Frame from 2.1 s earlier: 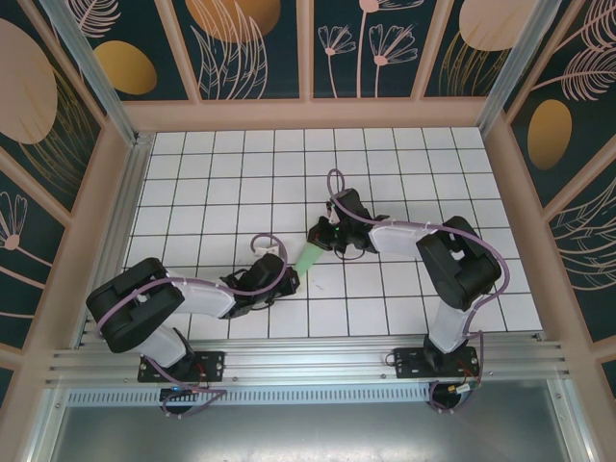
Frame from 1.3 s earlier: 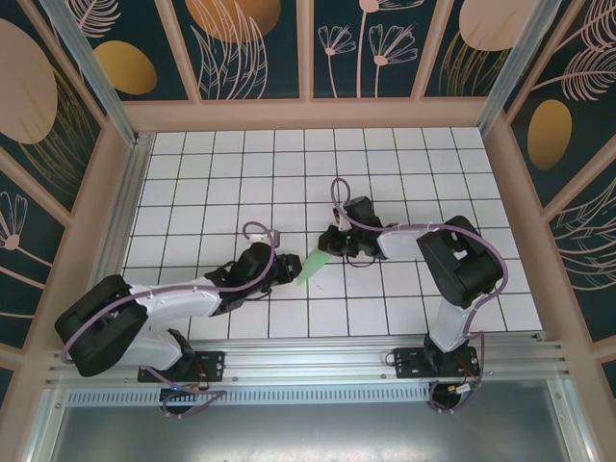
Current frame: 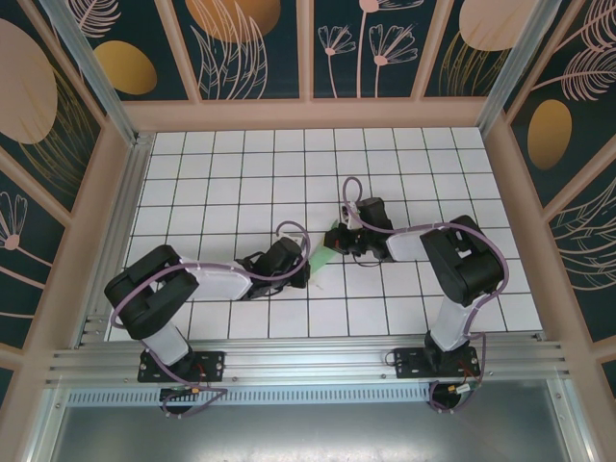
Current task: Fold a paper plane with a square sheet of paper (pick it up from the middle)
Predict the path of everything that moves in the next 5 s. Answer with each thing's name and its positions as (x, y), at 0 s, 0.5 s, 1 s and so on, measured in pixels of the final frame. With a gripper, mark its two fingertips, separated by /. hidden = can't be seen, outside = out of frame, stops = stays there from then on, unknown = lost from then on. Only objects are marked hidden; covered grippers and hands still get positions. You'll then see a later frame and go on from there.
robot's left gripper: (306, 270)/(307, 270) (310, 270)/(311, 270) (308, 268)/(309, 268) (308, 267)/(308, 267) (301, 264)/(316, 272) (296, 259)/(315, 266) (305, 260)/(315, 259) (318, 258)/(322, 257) (321, 259)/(325, 258) stops

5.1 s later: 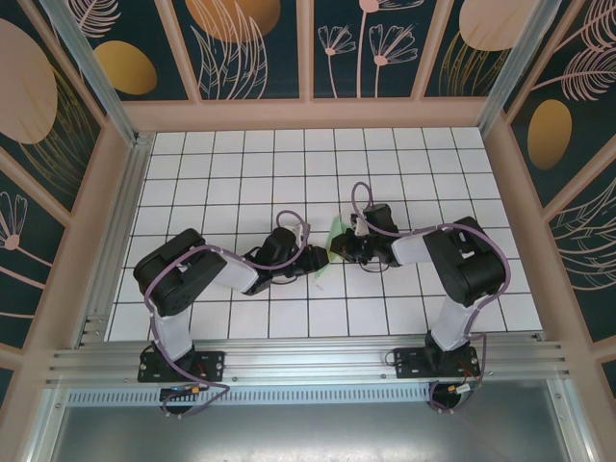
robot's left gripper: (326, 258)/(330, 257) (321, 257)/(325, 255) (323, 261)/(325, 261) (324, 264)/(326, 263) (326, 264)/(329, 263) (326, 265)/(329, 264) (327, 267)/(329, 266) (327, 269)/(330, 269) (326, 269)/(328, 269) (326, 266)/(329, 265) (324, 271)/(327, 271)

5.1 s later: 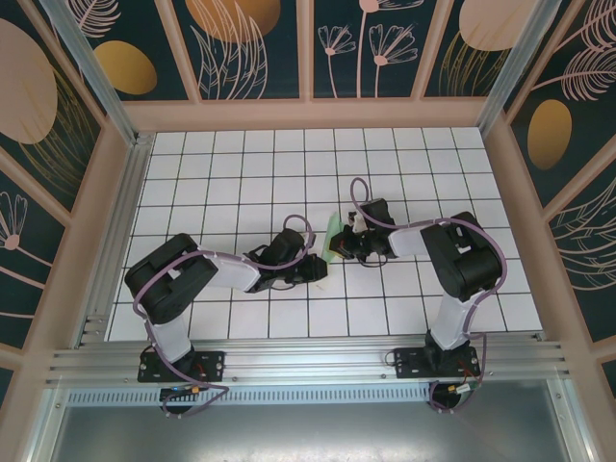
robot's left gripper: (324, 272)/(328, 271) (324, 272)/(327, 272) (323, 274)/(326, 273) (313, 286)/(316, 285) (326, 257)/(328, 257) (323, 265)/(325, 265) (324, 266)/(326, 266) (324, 266)/(325, 266) (324, 266)/(325, 266) (324, 266)/(325, 266) (329, 256)/(333, 256)
robot's right gripper: (329, 249)/(330, 250) (329, 249)/(330, 250) (329, 250)/(329, 250) (328, 250)/(329, 250) (328, 249)/(328, 249) (328, 249)/(328, 249) (326, 246)/(329, 248) (336, 248)/(339, 249) (339, 244)/(344, 246) stops

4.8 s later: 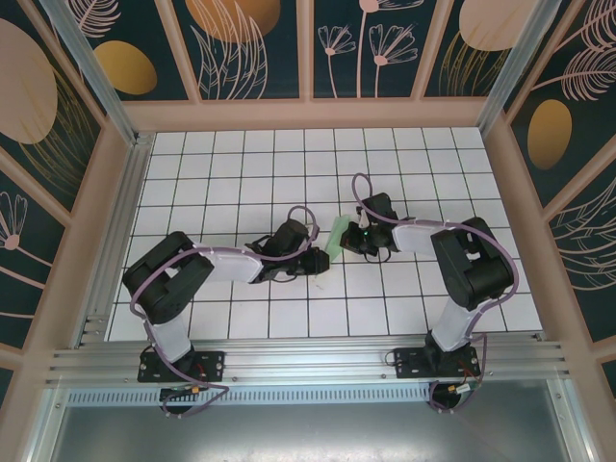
robot's left gripper: (324, 264)/(328, 264) (330, 255)/(333, 254) (325, 258)/(326, 258) (324, 258)/(328, 257) (321, 261)/(326, 260) (321, 263)/(327, 262) (320, 260)/(328, 257) (310, 263)/(319, 260) (318, 267)/(322, 266) (323, 269)/(326, 267) (324, 269)/(327, 268)
robot's right gripper: (343, 244)/(343, 245) (342, 243)/(342, 244) (339, 241)/(344, 243) (340, 232)/(344, 234) (340, 232)/(344, 234) (337, 232)/(342, 234) (333, 239)/(343, 243) (328, 244)/(334, 246) (329, 245)/(331, 245) (329, 246)/(332, 247) (334, 236)/(340, 238)

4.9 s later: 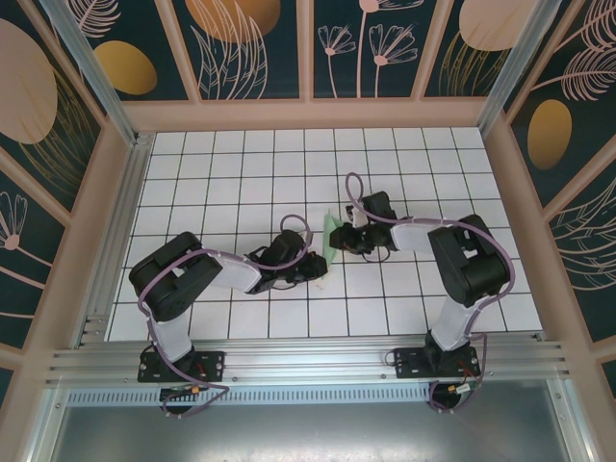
robot's right gripper: (329, 243)/(336, 245) (330, 235)/(332, 235) (329, 252)/(329, 252) (328, 252)/(329, 252) (328, 252)/(328, 253) (329, 233)/(330, 233) (322, 246)/(322, 246) (319, 244)/(320, 244) (321, 237)/(321, 237) (323, 251)/(324, 251) (322, 254)/(322, 254)

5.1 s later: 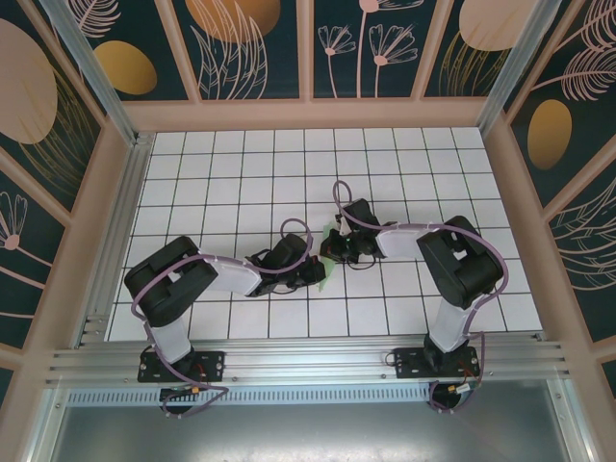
robot's right gripper: (322, 253)/(322, 254) (326, 242)/(326, 242) (327, 230)/(327, 231) (321, 238)/(322, 238) (317, 243)/(318, 243) (318, 230)/(318, 230) (324, 209)/(325, 209) (325, 230)/(326, 230) (323, 247)/(323, 247) stops

